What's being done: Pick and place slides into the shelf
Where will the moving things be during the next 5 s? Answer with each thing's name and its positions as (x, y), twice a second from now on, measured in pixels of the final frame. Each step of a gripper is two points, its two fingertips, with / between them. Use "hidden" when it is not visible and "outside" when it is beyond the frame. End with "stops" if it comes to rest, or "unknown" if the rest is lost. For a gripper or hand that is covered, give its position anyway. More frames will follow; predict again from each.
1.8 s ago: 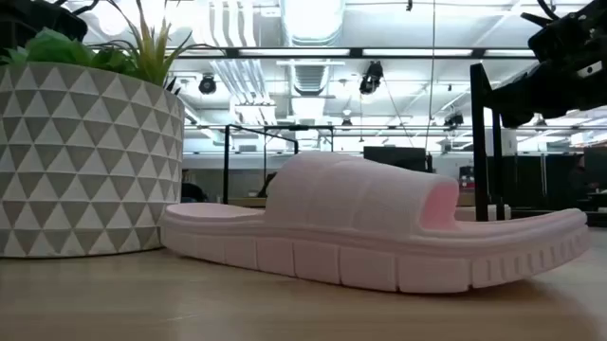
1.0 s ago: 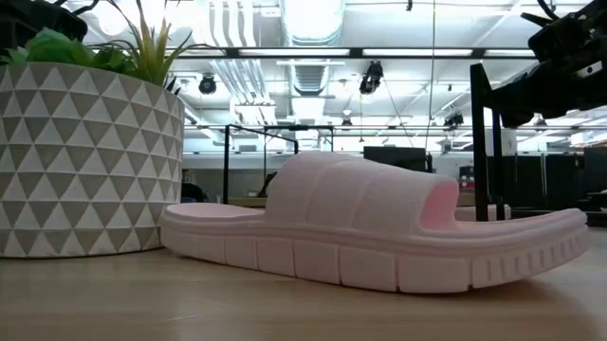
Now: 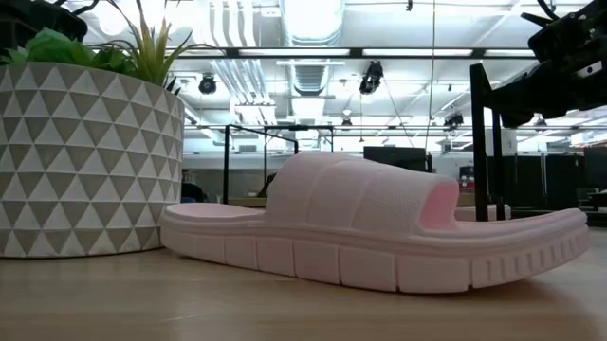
robot's right gripper: (477, 103)/(477, 103) (477, 103)/(477, 103) (477, 103)/(477, 103) (477, 103)/(477, 103) (477, 103)/(477, 103) (475, 90)/(475, 90) (474, 81)/(474, 81) (477, 100)/(477, 100) (486, 135)/(486, 135) (507, 134)/(507, 134) (533, 75)/(532, 75)

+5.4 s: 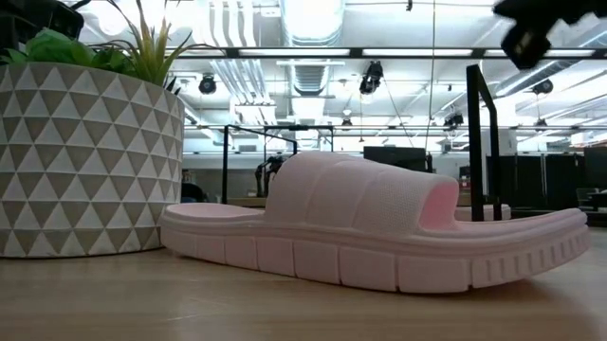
robot's left gripper: (147, 62)/(146, 62) (147, 36)/(147, 36) stops
robot's right gripper: (493, 12)/(493, 13) outside (418, 3)/(420, 7) (413, 67)/(423, 75) (420, 130)/(432, 136) (425, 157)/(438, 162) (428, 177)/(442, 183) (420, 185)/(433, 192) (416, 188)/(426, 194) (419, 204)/(423, 206) (418, 186)/(418, 186)

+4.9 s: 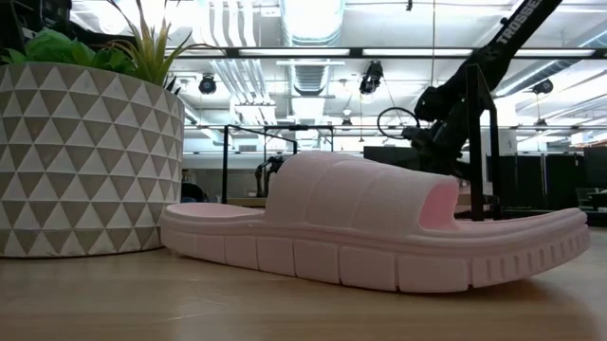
pink slide sandal: hidden (438, 171) (431, 145) (429, 123) (421, 114) (418, 123) (422, 138) (425, 152) (429, 162) (434, 171) (434, 172)
robot's right gripper: (418, 190)/(418, 190) (416, 163)/(416, 164) (418, 129)/(418, 129) (418, 106)/(418, 107) (423, 94)/(423, 94) (423, 114)/(423, 115) (425, 130)/(426, 130) (429, 135)/(429, 136) (430, 146)/(431, 147) (434, 149)/(439, 161) (435, 146)/(443, 165)

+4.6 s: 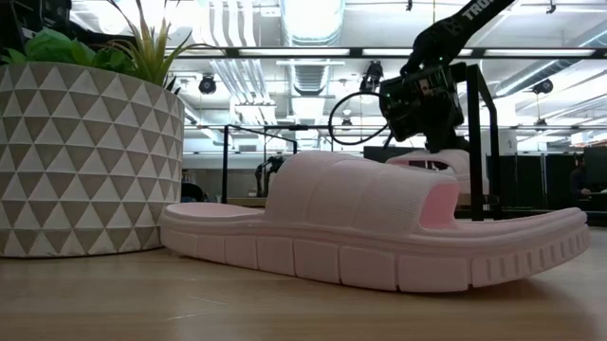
robot's right gripper: (436, 153)/(441, 167) (436, 142)/(444, 161) (424, 130)/(432, 142) (409, 96)/(415, 106) (396, 77)/(407, 83) (391, 79)/(403, 84) (403, 129)/(411, 120) (417, 156)/(422, 142) (419, 155)/(422, 140) (423, 157)/(426, 142) (434, 156)/(435, 153)

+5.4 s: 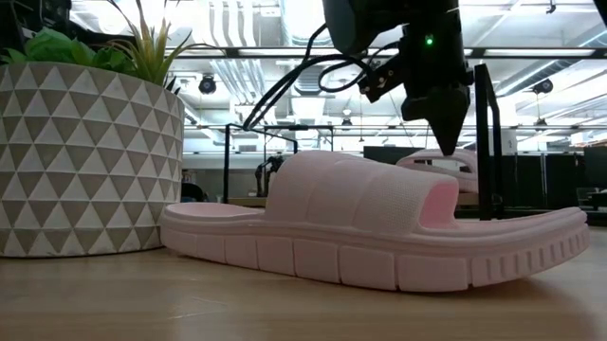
pink slide sandal: (374, 227) (374, 227) (374, 227) (374, 227) (374, 227) (374, 227) (374, 227) (373, 226) (368, 217) (357, 187) (328, 100)
robot's right gripper: (449, 152)/(449, 152) (447, 148)/(447, 147) (384, 88)/(386, 86) outside outside (463, 14)/(441, 8) (495, 85)/(453, 70) (471, 164)/(429, 131) (415, 198)/(392, 164) (400, 159)/(399, 157) (402, 21)/(402, 20)

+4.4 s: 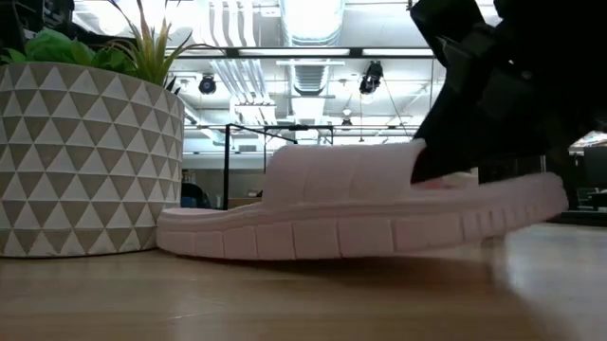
pink slide sandal: (362, 205) (333, 118) (305, 31) (305, 17) (313, 19) (315, 19) (314, 20) (302, 14) (289, 7) hidden hidden
robot's left gripper: (149, 39)/(149, 39) (149, 36)/(148, 36) (154, 8)/(149, 6) outside outside/(254, 1) (289, 7)/(287, 17) (305, 22)/(304, 25) outside outside outside outside
robot's right gripper: (402, 174)/(400, 171) (407, 46)/(406, 46) outside outside outside outside outside outside outside outside outside

